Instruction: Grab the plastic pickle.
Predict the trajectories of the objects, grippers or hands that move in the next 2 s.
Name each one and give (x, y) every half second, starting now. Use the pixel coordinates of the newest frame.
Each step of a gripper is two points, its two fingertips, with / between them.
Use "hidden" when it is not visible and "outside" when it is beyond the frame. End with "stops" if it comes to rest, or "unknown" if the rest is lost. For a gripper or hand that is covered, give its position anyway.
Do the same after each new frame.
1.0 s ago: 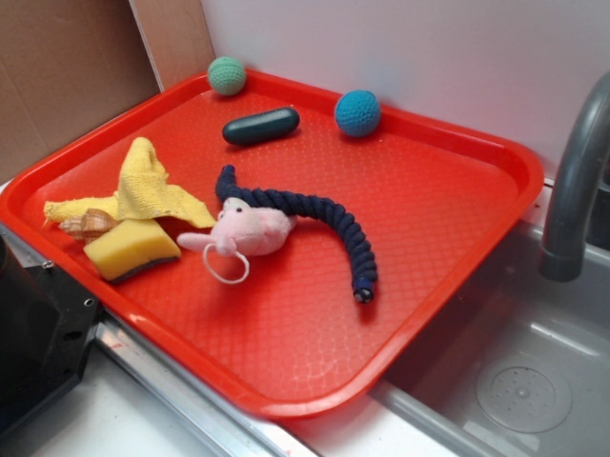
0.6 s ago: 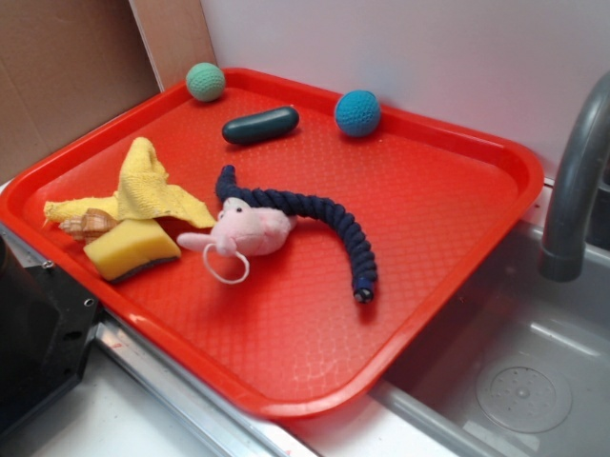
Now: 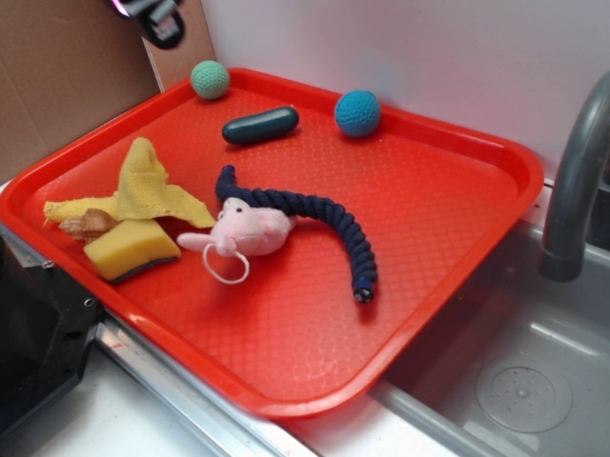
dark green plastic pickle: (260, 126) (260, 126) (274, 133) (213, 78) (152, 23)
black robot gripper: (170, 45)/(129, 15) (248, 110)/(210, 77) (290, 167)/(259, 134) outside outside

